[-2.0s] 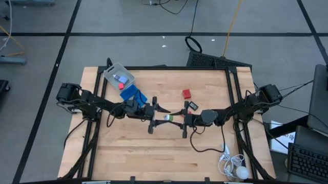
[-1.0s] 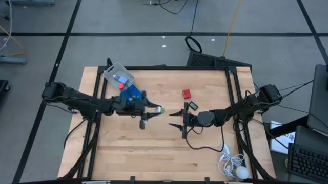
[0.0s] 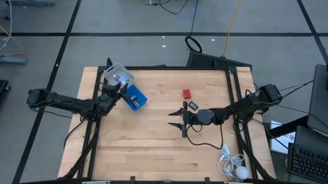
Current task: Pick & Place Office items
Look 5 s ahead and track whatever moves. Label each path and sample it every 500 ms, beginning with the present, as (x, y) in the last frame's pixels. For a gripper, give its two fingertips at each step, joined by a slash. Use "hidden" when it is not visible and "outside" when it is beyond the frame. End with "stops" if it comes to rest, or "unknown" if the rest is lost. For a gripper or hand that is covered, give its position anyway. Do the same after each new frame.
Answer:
small green and white item: (123, 84) (119, 84) (117, 85) (116, 85) hidden hidden hidden hidden hidden hidden hidden
robot's left gripper: (124, 82)/(127, 83) (120, 83)/(124, 83) (119, 84)/(123, 85) (118, 85)/(122, 86) (117, 85)/(123, 86) (127, 85)/(133, 87) (139, 92)/(141, 98) (140, 93)/(141, 99) (140, 95)/(141, 102) stops
robot's right gripper: (168, 123)/(169, 115) (168, 122)/(169, 115) (168, 122)/(169, 115) (168, 122)/(169, 115) (168, 122)/(169, 115) (169, 121)/(170, 114) (183, 116)/(185, 110) (186, 118)/(190, 110) (186, 118)/(189, 110) (184, 120)/(187, 112) (184, 120)/(187, 112)

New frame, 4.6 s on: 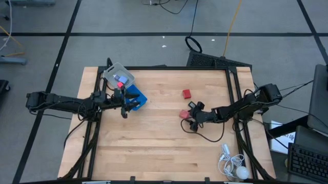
red box: (184, 114) (184, 114) (184, 114) (184, 114) (183, 113) (183, 112) (180, 115) (179, 117) (178, 119) (177, 120) (176, 122)
robot's right gripper: (184, 120)/(187, 112) (184, 120)/(187, 112) (184, 118)/(187, 111) (184, 118)/(186, 112) (183, 117)/(185, 111) (182, 116)/(185, 110) (179, 119)/(181, 112) (179, 121)/(180, 114) (178, 123)/(178, 117) (176, 125)/(176, 119) (176, 125)/(175, 118)

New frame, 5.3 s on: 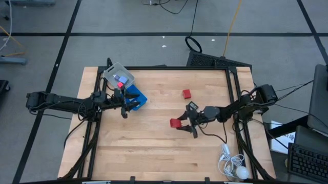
red box: (175, 123) (176, 123) (176, 124) (176, 124) (176, 120) (177, 115) (177, 113) stops
robot's left gripper: (140, 96)/(141, 103) (140, 96)/(141, 103) (141, 100)/(140, 106) (150, 109)/(150, 116) (165, 106)/(166, 112) (172, 108)/(174, 112) (173, 108)/(175, 113) (172, 107)/(175, 114) (174, 110)/(175, 116) stops
robot's right gripper: (176, 128)/(174, 121) (176, 128)/(174, 121) (176, 128)/(174, 121) (176, 128)/(174, 121) (175, 125)/(175, 118) (176, 117)/(178, 110) (175, 116)/(178, 109) stops

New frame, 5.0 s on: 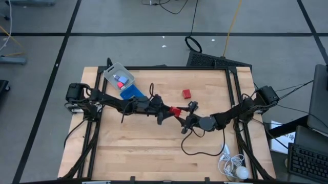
red box: (175, 112) (175, 111) (175, 112) (175, 112) (175, 112) (175, 112) (175, 109) (170, 104) (158, 110) (142, 98) (135, 89)
robot's left gripper: (174, 110)/(175, 115) (174, 110)/(175, 113) (174, 110)/(175, 113) (174, 110)/(175, 113) (174, 110)/(175, 113) (174, 109)/(175, 113) (174, 106)/(175, 110) (170, 102)/(171, 106) (158, 107)/(159, 112) (142, 96)/(144, 100) (134, 89)/(136, 92)

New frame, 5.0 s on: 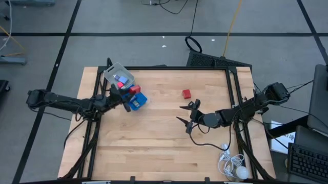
red box: (135, 89) (124, 83) (116, 82) stops
robot's left gripper: (134, 89)/(136, 92) (124, 82)/(127, 84) (115, 82)/(119, 82) (116, 83)/(119, 83) (115, 84)/(119, 84) (117, 84)/(120, 84) (117, 84)/(121, 84) (117, 84)/(122, 84) (120, 82)/(126, 83) (129, 82)/(134, 84) (139, 87)/(143, 91)

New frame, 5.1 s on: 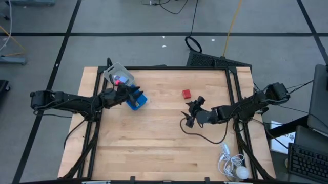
small black labeled box: (193, 106) (193, 106) (193, 106) (193, 106) (193, 106) (193, 106) (192, 106) (192, 107) (190, 107) (184, 108) (177, 113)
robot's left gripper: (140, 87)/(143, 92) (142, 90)/(145, 95) (145, 95)/(145, 101) (145, 96)/(145, 103) stops
robot's right gripper: (181, 111)/(185, 104) (191, 109)/(195, 103) (192, 109)/(197, 103) (192, 112)/(196, 106) (192, 111)/(195, 105) (192, 110)/(195, 105) (191, 110)/(194, 105) (192, 110)/(194, 106) (189, 109)/(192, 105) (186, 111)/(187, 106) (177, 116)/(178, 111)

